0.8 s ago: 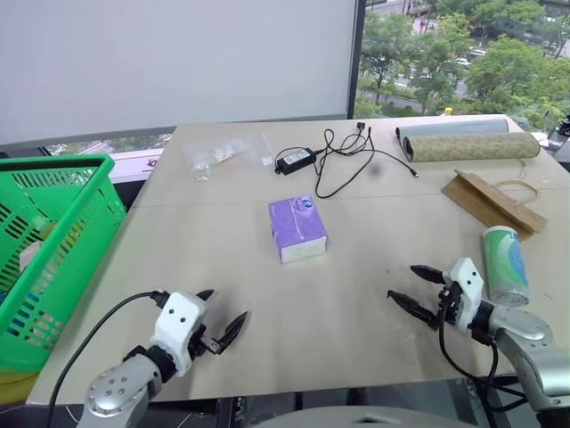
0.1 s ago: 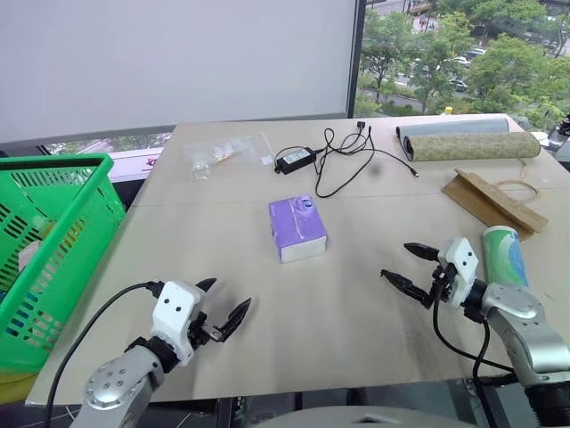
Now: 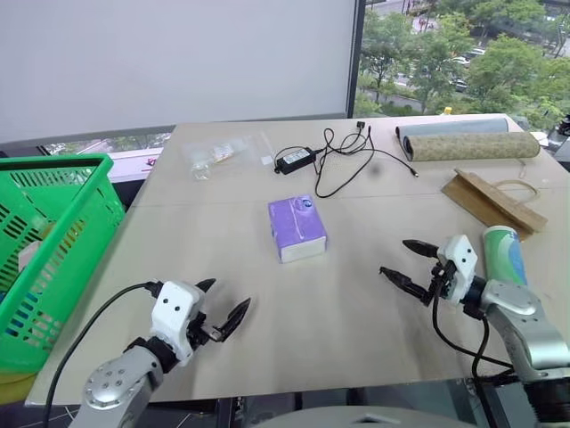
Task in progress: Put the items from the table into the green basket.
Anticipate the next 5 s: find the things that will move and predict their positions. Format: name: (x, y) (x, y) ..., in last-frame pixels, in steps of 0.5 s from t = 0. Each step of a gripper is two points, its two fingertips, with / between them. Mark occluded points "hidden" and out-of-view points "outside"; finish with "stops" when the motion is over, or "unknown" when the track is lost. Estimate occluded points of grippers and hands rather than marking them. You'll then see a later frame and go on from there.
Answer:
purple tissue pack: (297, 229) (302, 228) (296, 229) (264, 206) (2, 192) (39, 246) (21, 261) (7, 281) (3, 290) (7, 287) (11, 282)
green and blue cylindrical roll: (505, 266) (511, 267) (504, 265) (497, 261) (512, 267) hidden (499, 259) (477, 246) (465, 238) (476, 241) (473, 230)
left gripper: (216, 278)/(251, 298) (240, 225)/(276, 228) (273, 219)/(297, 232) (236, 198)/(257, 210) outside (0, 198)/(8, 189) (193, 197)/(215, 218) (291, 205)/(314, 240) (300, 210)/(321, 247) (290, 211)/(313, 249) (279, 207)/(305, 242)
right gripper: (379, 268)/(402, 242) (362, 259)/(379, 225) (354, 253)/(372, 214) (346, 246)/(364, 208) (313, 237)/(323, 192) (315, 237)/(323, 192) (388, 239)/(414, 211) (448, 249)/(483, 234) (461, 253)/(497, 245) (451, 253)/(490, 239) (453, 243)/(488, 226)

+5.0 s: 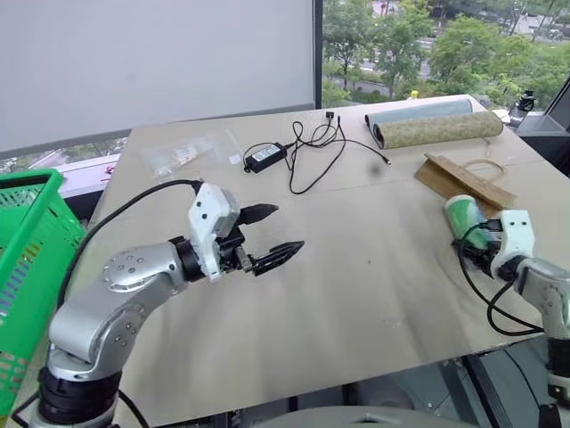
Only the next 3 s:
purple tissue pack: (11, 282) (13, 270) (16, 264) (23, 259) hidden (37, 246) (37, 246)
green and blue cylindrical roll: (473, 230) (351, 197) (297, 188) (246, 172) (114, 142) hidden hidden
left gripper: (279, 207)/(305, 242) (284, 180)/(311, 188) (277, 169)/(303, 166) (222, 152)/(250, 147) (93, 125)/(121, 115) outside (0, 174)/(49, 155)
right gripper: (453, 243)/(488, 226) (339, 219)/(367, 193) (289, 217)/(315, 181) (291, 221)/(314, 181) (299, 211)/(318, 174) (317, 196)/(327, 158) (330, 200)/(342, 164)

